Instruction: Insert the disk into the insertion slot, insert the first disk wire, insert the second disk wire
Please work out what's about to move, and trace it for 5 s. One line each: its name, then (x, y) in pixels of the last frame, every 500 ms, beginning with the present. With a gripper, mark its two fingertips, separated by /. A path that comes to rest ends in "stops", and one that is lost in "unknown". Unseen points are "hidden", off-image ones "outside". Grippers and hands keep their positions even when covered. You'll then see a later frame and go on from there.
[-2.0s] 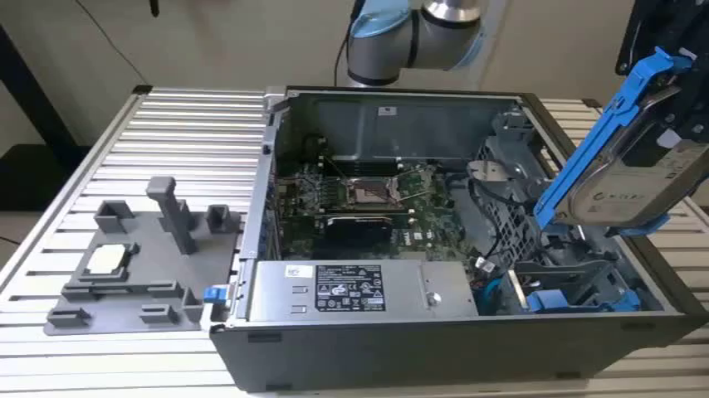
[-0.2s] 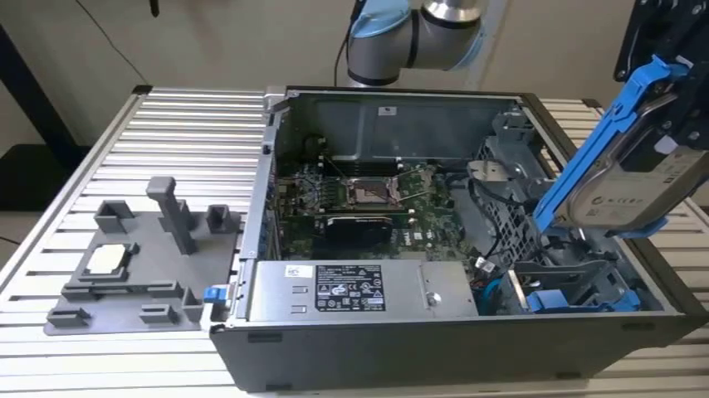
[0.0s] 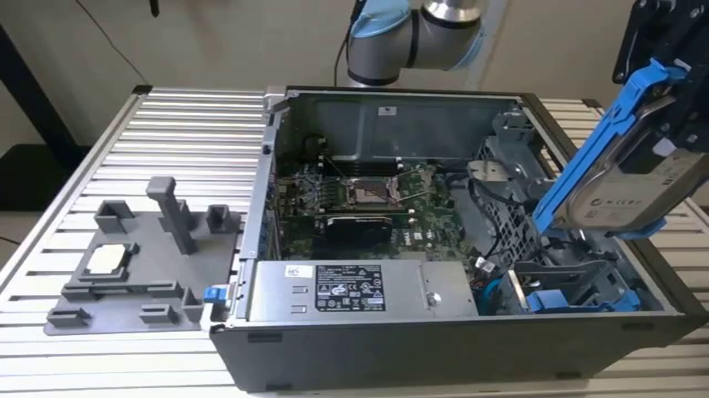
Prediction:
hard disk in blue caddy: (645, 161) (642, 166) (640, 168) (640, 169) (637, 172) (633, 178) (629, 183) (626, 189) (626, 193) stops
gripper: (612, 151)/(630, 171) (610, 155)/(627, 175) (609, 158)/(626, 177) (608, 158)/(625, 178) (607, 161)/(623, 181) (603, 167)/(619, 187) (600, 171)/(616, 191) (598, 177)/(614, 197) (598, 182)/(613, 202) stops

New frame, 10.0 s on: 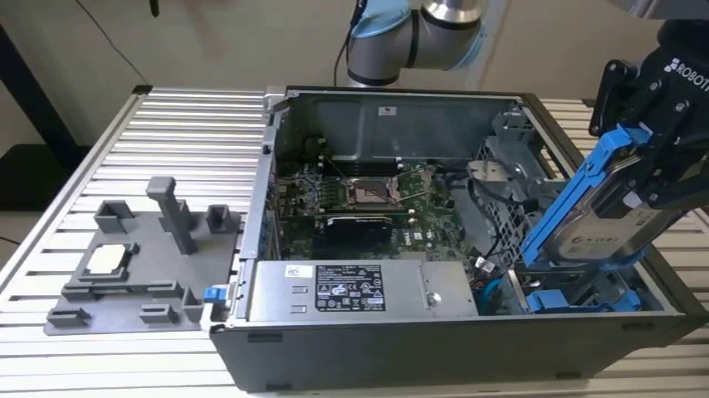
hard disk in blue caddy: (617, 207) (616, 208) (614, 211) (611, 218) (607, 223) (603, 230) (599, 235) (595, 241) (590, 247) (586, 251) (584, 253)
gripper: (590, 195)/(605, 216) (590, 196)/(605, 216) (588, 199)/(603, 219) (586, 206)/(600, 226) (584, 211)/(598, 232) (582, 217)/(596, 237) (578, 223)/(592, 243) (575, 228)/(588, 249) (570, 234)/(583, 254) (566, 240)/(578, 260) (565, 242)/(577, 262)

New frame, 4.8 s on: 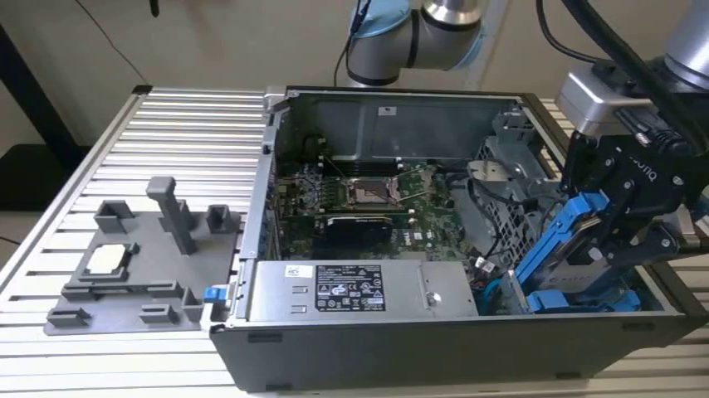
hard disk in blue caddy: (584, 253) (584, 253) (583, 255) (581, 258) (580, 259) (580, 257) (578, 255) (565, 281) (555, 301) stops
gripper: (564, 242)/(577, 262) (565, 242)/(577, 262) (564, 241)/(578, 263) (562, 236)/(582, 268) (562, 237)/(581, 266) (565, 242)/(577, 261) (563, 238)/(574, 257) (562, 237)/(574, 256) (562, 232)/(578, 258) (572, 218)/(589, 244) (575, 214)/(592, 241)

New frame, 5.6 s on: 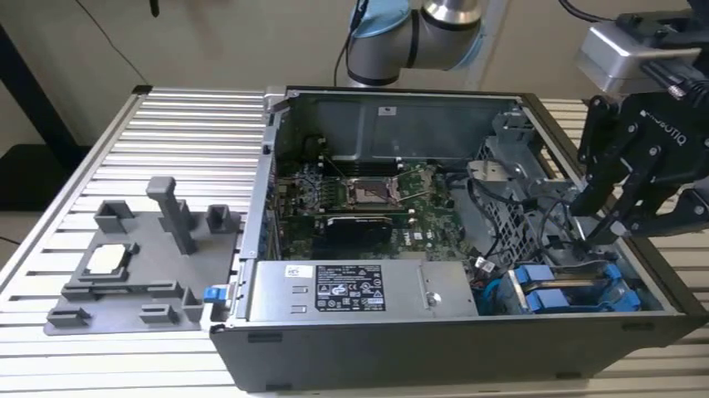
gripper: (579, 214)/(597, 240) (594, 213)/(613, 239) (598, 211)/(617, 237) (604, 210)/(623, 235) (612, 210)/(632, 236) (618, 210)/(639, 236) (620, 210)/(640, 235) (620, 210)/(640, 236) (620, 210)/(640, 236) (616, 211)/(635, 236) (611, 212)/(630, 238)

